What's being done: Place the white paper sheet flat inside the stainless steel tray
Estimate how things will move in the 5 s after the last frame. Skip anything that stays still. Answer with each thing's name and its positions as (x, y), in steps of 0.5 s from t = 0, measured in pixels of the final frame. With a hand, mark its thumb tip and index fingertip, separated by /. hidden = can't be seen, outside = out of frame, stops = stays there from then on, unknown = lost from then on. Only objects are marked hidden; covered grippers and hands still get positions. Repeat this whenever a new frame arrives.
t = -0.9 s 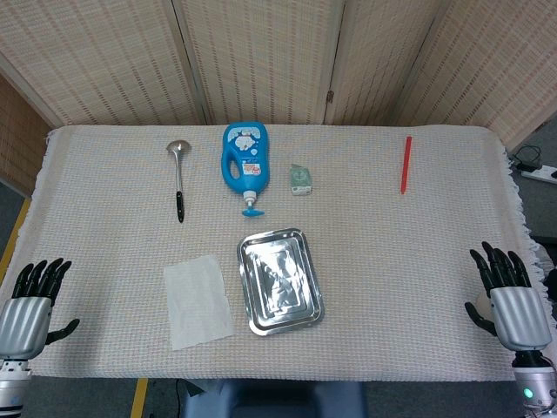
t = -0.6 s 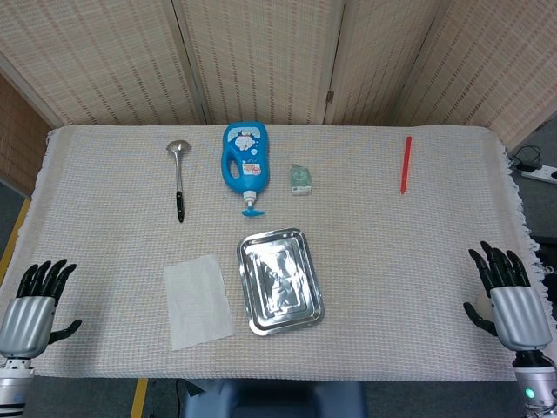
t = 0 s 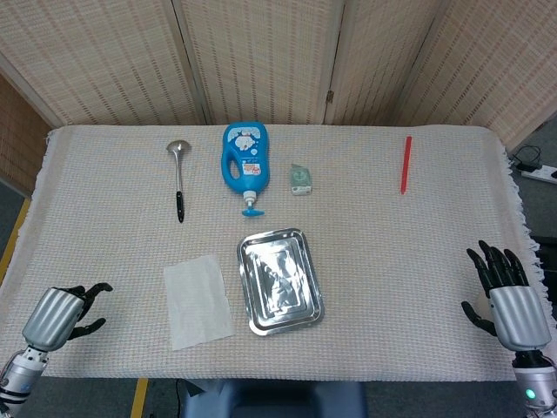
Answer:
white paper sheet: (198, 301) (198, 301) (198, 301) (198, 301) (198, 301) (201, 301) (202, 300) (197, 298) (189, 293) (193, 280) (221, 274)
left robot hand: (105, 320)/(112, 289) (128, 322)/(134, 304) (148, 324)/(156, 308) (157, 321)/(165, 305) (165, 319)/(175, 301) (175, 318)/(186, 302) (178, 314)/(186, 305) (176, 309)/(181, 303) (168, 301)/(174, 295) (171, 288)/(177, 281) (199, 282)/(206, 276)
right robot hand: (463, 302)/(467, 249) (463, 296)/(467, 244) (466, 295)/(471, 243) (470, 294)/(476, 242) (473, 293)/(481, 240) (477, 293)/(487, 240) (476, 294)/(486, 240) (473, 295)/(482, 241) (469, 296)/(477, 243) (469, 299)/(477, 245) (472, 303)/(481, 249)

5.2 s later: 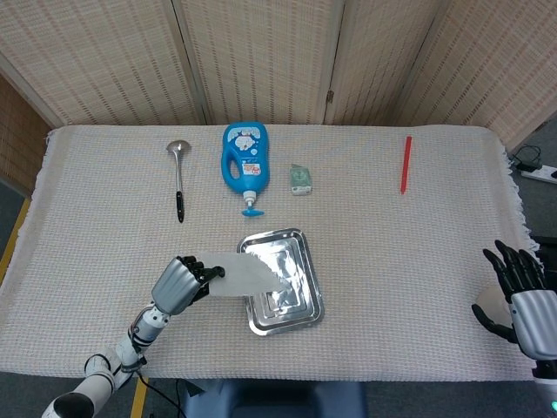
white paper sheet: (237, 274) (272, 288) (275, 282) (273, 281) (272, 281) (272, 281) (272, 281) (273, 281) (277, 281) (280, 282) (282, 282)
left robot hand: (216, 281)/(223, 276) (252, 293)/(257, 285) (250, 295)/(261, 279) (241, 292)/(258, 268) (239, 288)/(257, 258) (241, 290)/(257, 264) (242, 301)/(256, 286) (243, 300)/(256, 286) (247, 301)/(260, 286) (249, 302)/(265, 286) (241, 300)/(261, 277)
right robot hand: (473, 305)/(484, 250) (488, 305)/(506, 247) (490, 306)/(509, 248) (488, 306)/(507, 249) (489, 307)/(508, 249) (489, 308)/(508, 250) (486, 309)/(504, 252) stops

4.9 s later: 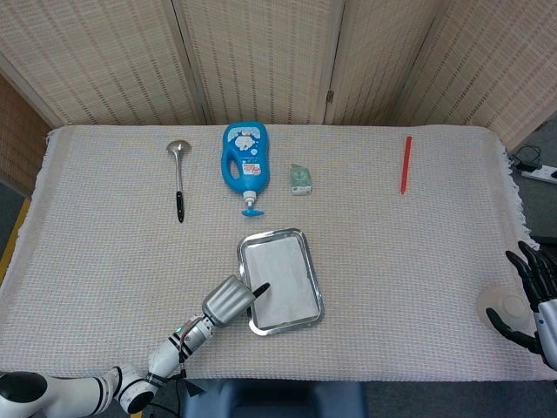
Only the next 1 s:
left robot hand: (251, 303)/(269, 284) (205, 287)/(231, 249) (78, 307)/(85, 264)
right robot hand: (487, 309)/(507, 252) (477, 310)/(490, 254) (465, 309)/(473, 254)

